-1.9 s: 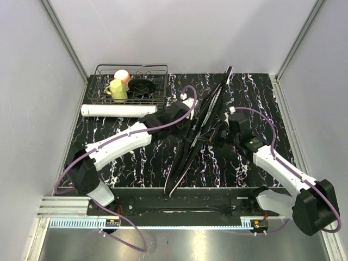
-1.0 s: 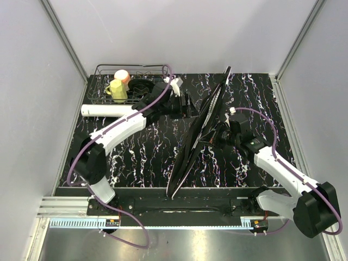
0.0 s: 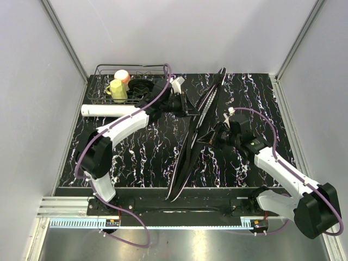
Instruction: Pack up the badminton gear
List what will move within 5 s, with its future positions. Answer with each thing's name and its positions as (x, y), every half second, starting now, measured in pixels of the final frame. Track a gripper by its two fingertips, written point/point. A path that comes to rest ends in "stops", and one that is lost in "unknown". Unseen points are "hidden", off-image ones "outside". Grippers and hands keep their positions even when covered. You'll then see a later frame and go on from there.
left gripper: (200, 113)/(198, 115) (195, 114)/(194, 116) (187, 121)/(182, 122) (177, 130)/(171, 131) (183, 135)/(177, 134) (184, 135)/(179, 134) (186, 134)/(183, 134) (191, 130)/(188, 130) (192, 130)/(190, 131) stops
right gripper: (196, 140)/(197, 142) (198, 141)/(199, 142) (200, 141)/(201, 143) (201, 142)/(202, 143) (201, 140)/(202, 142) (200, 140)/(201, 142) (197, 141)/(199, 143) (191, 144)/(193, 146) (194, 114)/(198, 117) (191, 111)/(194, 114) (189, 110)/(191, 112)

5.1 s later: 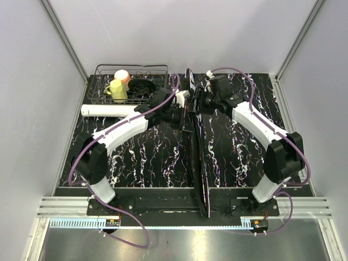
black SPORT racket bag: (196, 139) (191, 138) (189, 138) (189, 138) (188, 140) (188, 142) (189, 143) (189, 144) stops
left gripper: (194, 130)/(191, 132) (196, 132)/(192, 133) (195, 146)/(191, 146) (193, 151)/(189, 150) (189, 150)/(185, 149) (186, 153)/(183, 151) (186, 154)/(182, 152) (186, 154)/(182, 152) (187, 154)/(183, 153) stops
right gripper: (188, 109)/(191, 112) (190, 108)/(192, 111) (194, 107)/(195, 110) (194, 108)/(196, 110) (207, 97)/(211, 103) (215, 86)/(217, 90) (215, 85)/(216, 87) (214, 88)/(215, 90) (212, 88)/(214, 90) (210, 86)/(213, 89) (209, 90)/(213, 94)

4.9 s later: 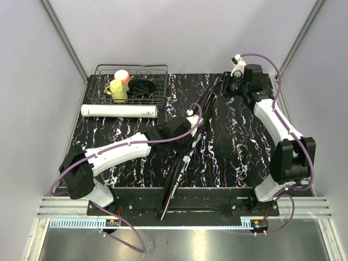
black SPORT racket bag: (191, 145) (191, 145) (191, 146) (190, 146) (190, 147) (191, 147) (192, 149) (192, 149) (194, 143) (191, 129) (190, 125)
left gripper: (189, 155)/(185, 153) (189, 155)/(185, 153) (189, 155)/(185, 153) (188, 155)/(185, 154) (188, 156)/(184, 154) (190, 152)/(183, 151) (197, 113)/(187, 118) (207, 115)/(198, 118) (209, 110)/(204, 111) (202, 95)/(197, 96) (199, 92)/(194, 93)
right gripper: (209, 89)/(213, 93) (209, 92)/(213, 97) (206, 95)/(209, 98) (205, 98)/(208, 101) (203, 106)/(206, 109) (199, 118)/(201, 121) (195, 124)/(197, 126) (194, 124)/(196, 127) (195, 123)/(197, 126) (172, 167)/(175, 170) (165, 195)/(169, 198)

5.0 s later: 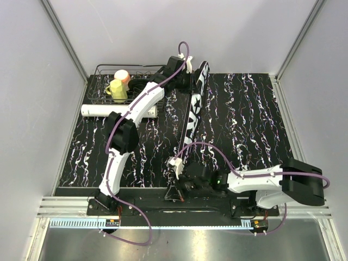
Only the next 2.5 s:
black SPORT racket bag: (190, 125) (189, 122) (190, 120) (198, 118) (211, 121) (217, 124)
left gripper: (198, 91)/(194, 93) (197, 90)/(193, 91) (197, 87)/(192, 89) (199, 84)/(195, 86) (200, 81)/(193, 84) (172, 92)/(163, 105)
right gripper: (165, 197)/(169, 200) (167, 202)/(173, 204) (186, 168)/(189, 175) (196, 152)/(195, 161) (208, 143)/(207, 154) (227, 130)/(230, 145)

